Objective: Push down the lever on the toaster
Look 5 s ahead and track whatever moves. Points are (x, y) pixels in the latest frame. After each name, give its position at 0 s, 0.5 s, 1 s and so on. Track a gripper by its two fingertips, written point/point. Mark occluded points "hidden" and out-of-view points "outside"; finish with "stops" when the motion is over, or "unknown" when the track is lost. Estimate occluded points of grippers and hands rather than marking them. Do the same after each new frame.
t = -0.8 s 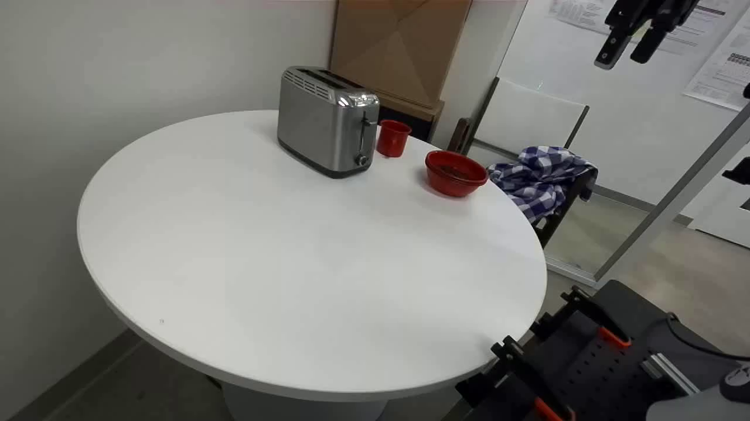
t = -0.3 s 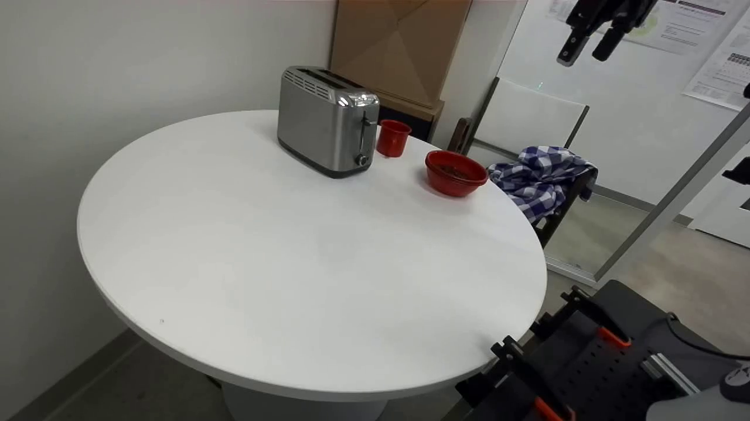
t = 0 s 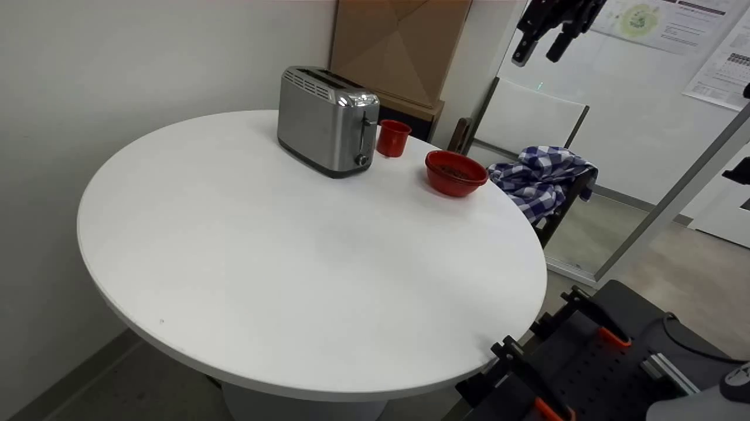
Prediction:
black toaster lever: (370, 123) (370, 123) (370, 123) (370, 123) (370, 124) (368, 131) (366, 142) stops
gripper: (549, 59)/(517, 64) (468, 72)/(448, 77) (411, 78)/(408, 80) (387, 103)/(387, 103) (374, 113)/(373, 113) (369, 123)/(369, 123) (366, 137)/(366, 138) (364, 143)/(363, 144) (384, 131)/(369, 137) (448, 86)/(419, 93) (490, 87)/(463, 88)

